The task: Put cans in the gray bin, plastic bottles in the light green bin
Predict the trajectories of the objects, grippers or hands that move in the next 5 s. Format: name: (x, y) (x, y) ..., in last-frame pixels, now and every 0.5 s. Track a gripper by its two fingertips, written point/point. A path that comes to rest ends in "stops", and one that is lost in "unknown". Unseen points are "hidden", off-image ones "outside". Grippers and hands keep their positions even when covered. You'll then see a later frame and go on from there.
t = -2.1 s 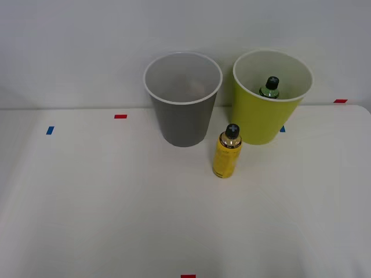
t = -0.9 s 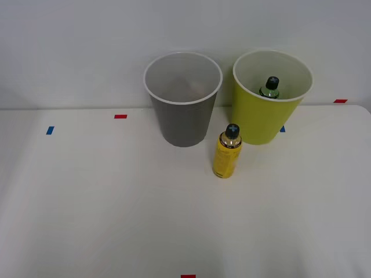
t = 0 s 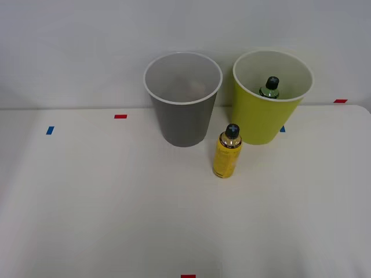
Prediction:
robot gripper with blue fingers: outside outside outside outside outside (306, 273)/(362, 264) (284, 255)/(334, 243) (252, 215)/(296, 203) (234, 191)/(276, 181) (216, 168)/(256, 158) (205, 150)/(243, 141)

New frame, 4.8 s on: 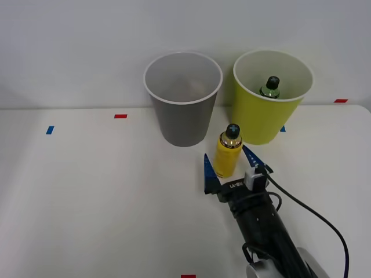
yellow-labelled plastic bottle: (227, 152) (227, 152) (227, 152) (228, 152) (229, 152) (230, 152) (231, 147) (244, 126) (268, 86) (282, 41) (286, 26)
robot gripper with blue fingers: (205, 153)/(243, 145) (205, 144)/(244, 135) (207, 143)/(245, 135) (211, 142)/(244, 136) (215, 142)/(243, 137) (219, 141)/(242, 138) (221, 134)/(245, 137) (234, 111)/(258, 118) (259, 66)/(280, 77) (274, 18)/(295, 32) (279, 6)/(300, 18)

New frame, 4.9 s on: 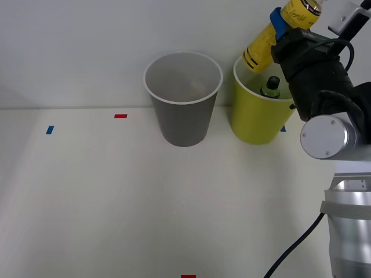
yellow-labelled plastic bottle: (285, 27) (293, 19) (290, 21) (283, 32) (263, 87) (254, 111) hidden hidden hidden hidden hidden
green plastic bottle with black cap: (264, 105) (264, 105) (264, 105) (266, 106) (273, 107) stops
robot gripper with blue fingers: (278, 8)/(299, 19) (285, 0)/(306, 10) (283, 2)/(306, 11) (278, 2)/(302, 11) (267, 0)/(301, 11) (264, 0)/(301, 10) (272, 0)/(310, 10) (288, 16)/(326, 29) (301, 67)/(341, 79) (310, 126)/(351, 135) (324, 180)/(360, 186)

